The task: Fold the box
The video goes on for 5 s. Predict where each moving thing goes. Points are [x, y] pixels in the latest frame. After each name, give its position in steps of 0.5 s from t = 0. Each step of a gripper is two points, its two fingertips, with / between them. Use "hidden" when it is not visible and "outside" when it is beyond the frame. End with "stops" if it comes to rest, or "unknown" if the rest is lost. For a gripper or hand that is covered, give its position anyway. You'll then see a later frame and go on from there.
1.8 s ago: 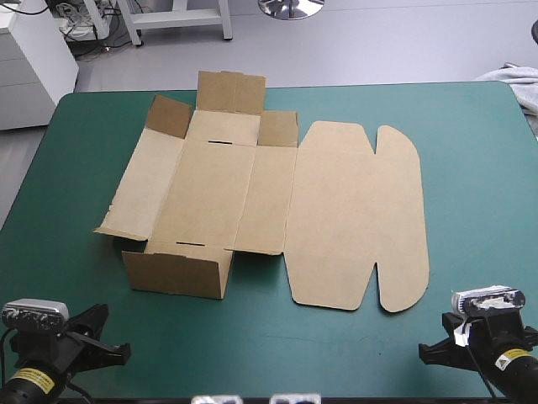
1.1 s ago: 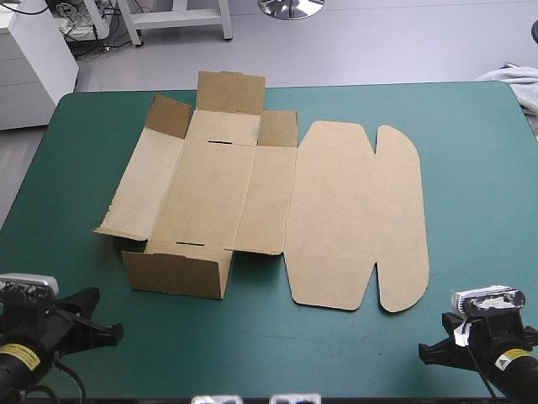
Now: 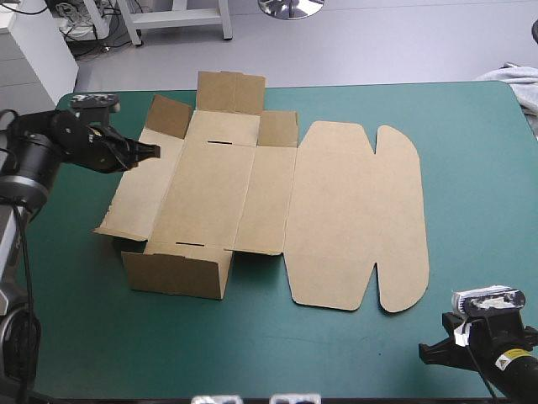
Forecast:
brown cardboard box: [268, 199] [268, 199] [268, 199] [268, 199] [268, 199] [269, 198] [270, 198] [274, 208] [279, 221] [283, 234] [292, 250]
left gripper: [134, 162]/[129, 167] [91, 171]/[89, 193] [108, 187]/[96, 200] [129, 192]/[115, 206] [150, 192]/[138, 204] [155, 192]/[150, 198] [151, 194]/[148, 198] [168, 185]/[165, 187] [188, 174]/[186, 173] [209, 162]/[207, 159] [227, 164]/[226, 160]

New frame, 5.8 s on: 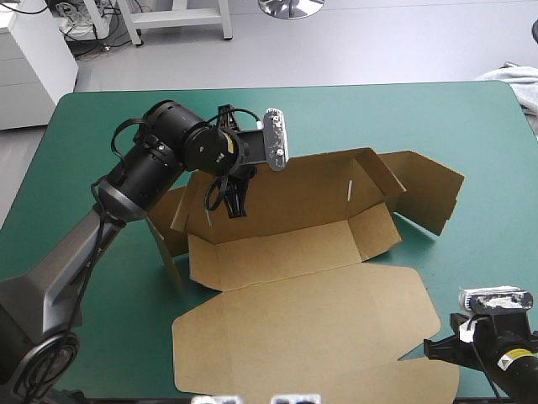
brown cardboard box: [307, 276] [315, 278] [323, 279] [329, 280] [329, 280] [329, 280] [329, 280] [326, 283] [324, 284] [322, 282] [319, 282]
left gripper: [255, 169]/[255, 165] [267, 170]/[267, 169] [279, 170]/[279, 173] [288, 171]/[288, 176] [289, 172]/[289, 177] [289, 173]/[289, 178] [288, 173]/[288, 178] stops
right gripper: [450, 317]/[455, 315] [454, 313]/[459, 310] [458, 308]/[463, 305] [459, 287]/[464, 284] [451, 214]/[455, 211] [443, 142]/[446, 138] [420, 140]/[422, 135] [430, 161]/[432, 156] [444, 170]/[446, 165] [447, 174]/[448, 170] [428, 193]/[428, 188]

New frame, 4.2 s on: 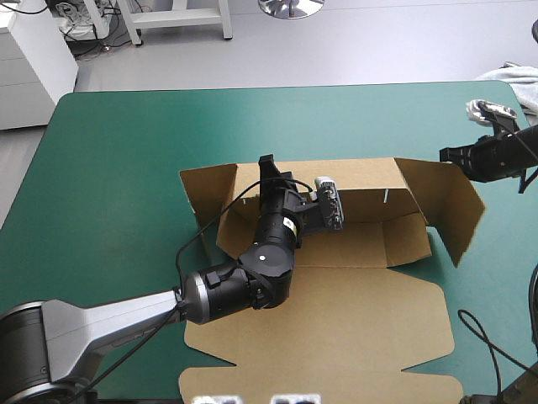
left gripper: [287, 173]/[287, 178] [285, 173]/[285, 178] [284, 173]/[284, 178] [285, 173]/[285, 178] [286, 173]/[286, 178] [285, 171]/[285, 177] [284, 171]/[284, 176] [285, 170]/[285, 175] [289, 169]/[289, 175] [293, 167]/[294, 177] [297, 163]/[300, 180]
right gripper: [450, 171]/[451, 167] [444, 177]/[446, 172] [413, 208]/[413, 203] [409, 216]/[409, 211] [399, 221]/[401, 216] [393, 221]/[400, 216] [389, 222]/[405, 212] [380, 221]/[402, 208] [381, 209]/[399, 202] [383, 204]/[398, 199] [383, 204]/[397, 200]

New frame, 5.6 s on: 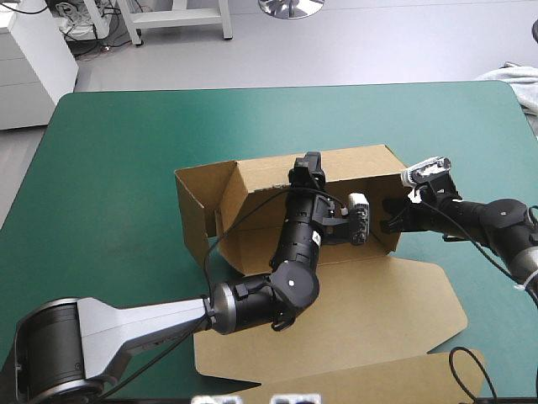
brown cardboard box: [318, 278] [318, 278] [319, 278] [319, 278] [314, 276] [308, 275] [309, 287] [310, 283] stops
left gripper: [301, 159]/[307, 183] [327, 199]/[337, 219] [307, 196]/[369, 196] [241, 127]/[322, 128] [173, 119]/[227, 120] [105, 119]/[125, 120] [58, 135]/[69, 138] [62, 151]/[68, 155] [71, 160]/[75, 164] [76, 173]/[80, 176] [80, 181]/[83, 185]
right gripper: [382, 205]/[396, 200] [383, 205]/[396, 200] [385, 206]/[398, 201] [385, 206]/[398, 201] [380, 203]/[392, 199] [374, 199]/[385, 197] [374, 216]/[384, 214] [363, 208]/[374, 205] [363, 176]/[382, 173] [369, 143]/[393, 142] [370, 142]/[393, 142]

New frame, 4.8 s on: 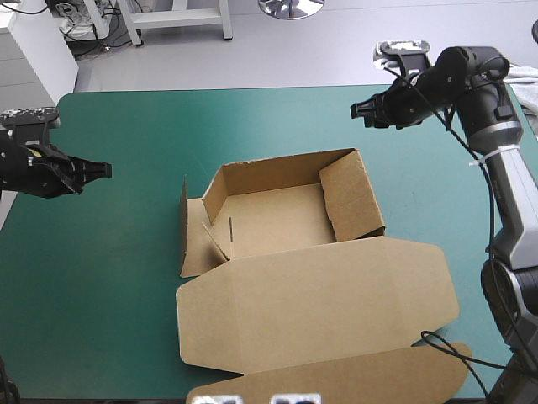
brown cardboard box: [314, 280] [313, 280] [313, 280] [305, 275] [286, 243] [262, 196] [256, 200] [272, 206] [274, 207] [276, 208] [271, 212]
left gripper: [77, 180]/[81, 183] [83, 182]/[86, 186] [89, 184]/[92, 188] [87, 173]/[91, 178] [84, 151]/[88, 157] [83, 128]/[87, 134] [127, 127]/[129, 133] [168, 127]/[168, 133] [175, 131]/[176, 137] [181, 134]/[181, 140] [185, 137]/[185, 143]
right gripper: [374, 126]/[399, 127] [366, 158]/[387, 157] [358, 189]/[375, 186] [350, 195]/[363, 192] [348, 160]/[359, 158] [349, 110]/[360, 108] [342, 112]/[353, 110] [345, 114]/[355, 113] [341, 113]/[351, 111] [338, 112]/[348, 110] [331, 114]/[341, 113]

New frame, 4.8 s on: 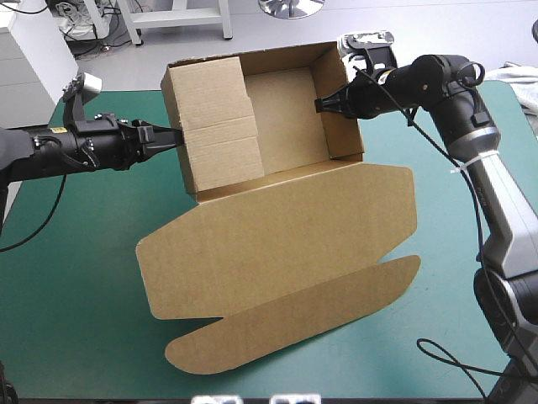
brown cardboard box: [277, 208] [265, 215] [268, 227] [272, 238] [276, 250] [274, 265] [272, 280] [271, 291] stops
left gripper: [183, 134]/[183, 140] [187, 140]/[187, 146] [188, 152]/[183, 158] [188, 165]/[178, 169] [188, 178]/[174, 181] [195, 192]/[181, 194] [202, 206]/[189, 206] [207, 216]/[194, 215] [222, 219]/[193, 214] [230, 218]/[193, 213] [213, 196]/[183, 191]
right gripper: [337, 112]/[347, 110] [324, 117]/[334, 115] [325, 129]/[335, 127] [327, 141]/[337, 138] [329, 153]/[339, 150] [331, 176]/[342, 174] [334, 199]/[344, 197] [335, 216]/[346, 215] [331, 221]/[357, 216] [331, 204]/[360, 198] [327, 174]/[355, 169]

